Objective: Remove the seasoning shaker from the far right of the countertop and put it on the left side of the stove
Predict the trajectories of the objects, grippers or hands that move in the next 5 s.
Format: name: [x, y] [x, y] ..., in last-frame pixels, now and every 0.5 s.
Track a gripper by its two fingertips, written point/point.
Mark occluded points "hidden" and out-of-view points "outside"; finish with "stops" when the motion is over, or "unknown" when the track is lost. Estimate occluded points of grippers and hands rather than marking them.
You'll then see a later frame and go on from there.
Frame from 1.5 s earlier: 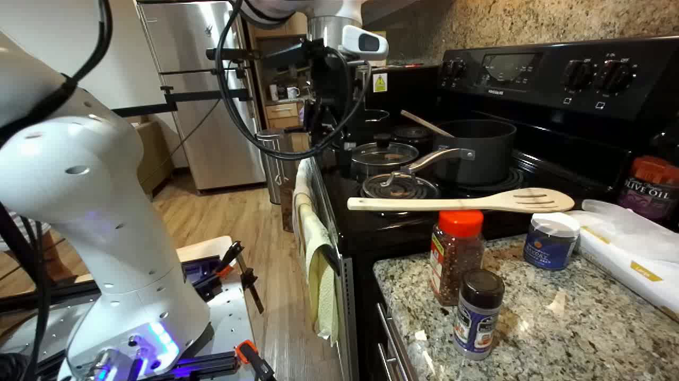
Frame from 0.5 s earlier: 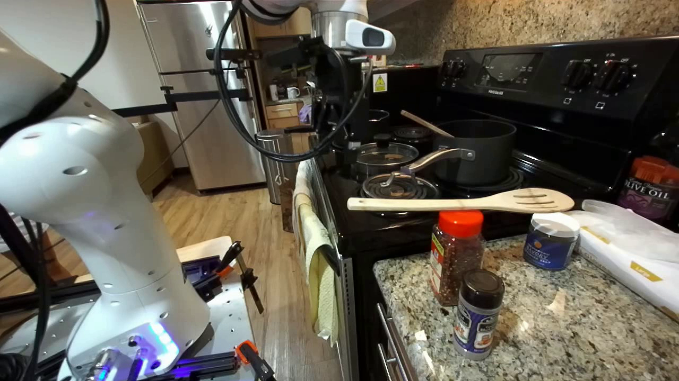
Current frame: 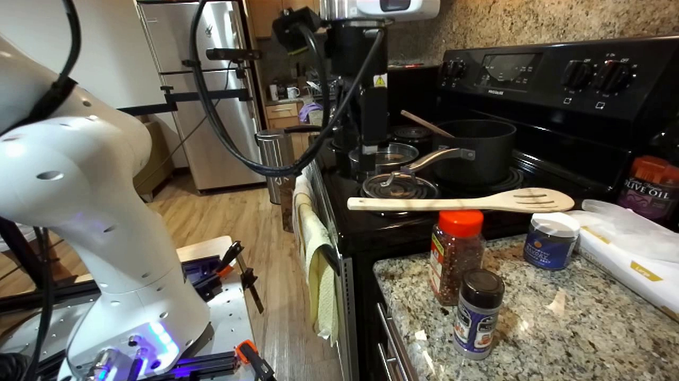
black robot gripper: [369, 175]/[369, 151] [397, 200]/[397, 170] [425, 226]/[424, 188] [451, 250]/[450, 205] [448, 246]/[457, 205] [440, 243]/[482, 212] [442, 261]/[513, 237] [445, 284]/[527, 272] [447, 298]/[526, 292] [454, 302]/[509, 300] [458, 304]/[505, 303]

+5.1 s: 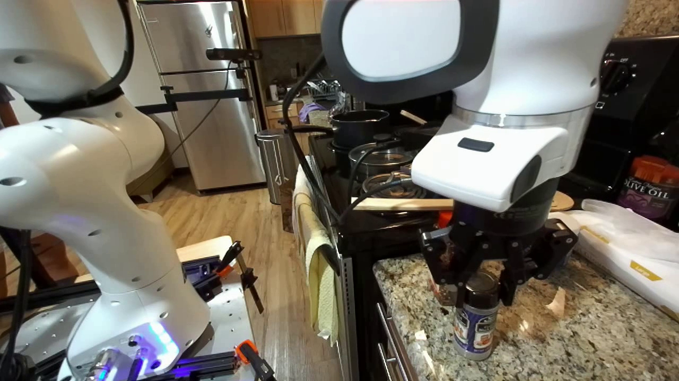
seasoning shaker with black cap and purple label: [476, 315] [447, 253] [418, 190] [419, 189] [432, 103] [407, 75] [406, 74] [413, 52] [413, 60] [415, 66] [416, 71]
black robot gripper: [458, 305]/[505, 304] [428, 238]/[473, 230] [398, 170]/[440, 156] [400, 174]/[440, 159] [420, 83]/[439, 76] [399, 55]/[410, 51] [398, 54]/[410, 51] [405, 31]/[417, 30] [408, 41]/[419, 41] [410, 50]/[421, 50] [410, 57]/[422, 57]

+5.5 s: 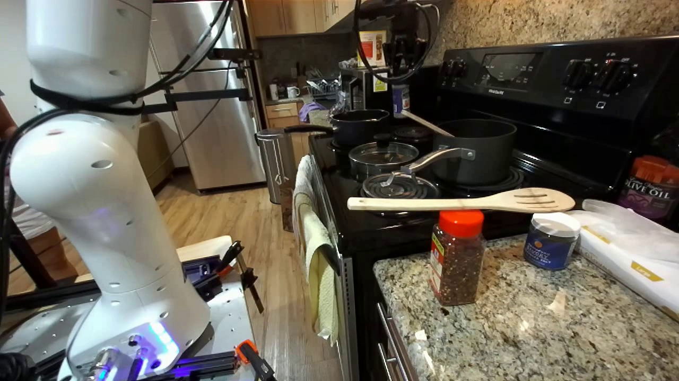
seasoning shaker with black cap and purple label: [400, 97] [403, 101] [408, 107] [410, 115] [409, 122] [408, 130] stops
black robot gripper: [394, 89]/[407, 89] [397, 91]/[411, 91] [401, 97]/[416, 97] [403, 105]/[418, 105] [402, 112]/[417, 113] [402, 120]/[417, 121] [398, 122]/[419, 124] [394, 120]/[426, 121] [402, 99]/[435, 101] [415, 59]/[450, 59] [420, 60]/[456, 55]

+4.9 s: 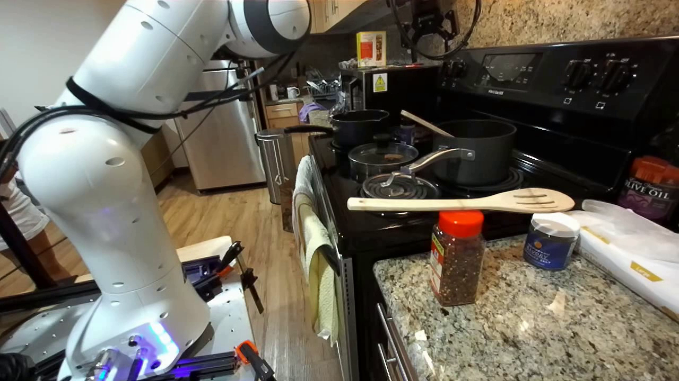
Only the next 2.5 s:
black robot gripper: [415, 59]/[451, 55] [433, 64]/[469, 57] [446, 72]/[484, 67] [433, 68]/[471, 65] [425, 52]/[465, 53] [394, 52]/[432, 56]

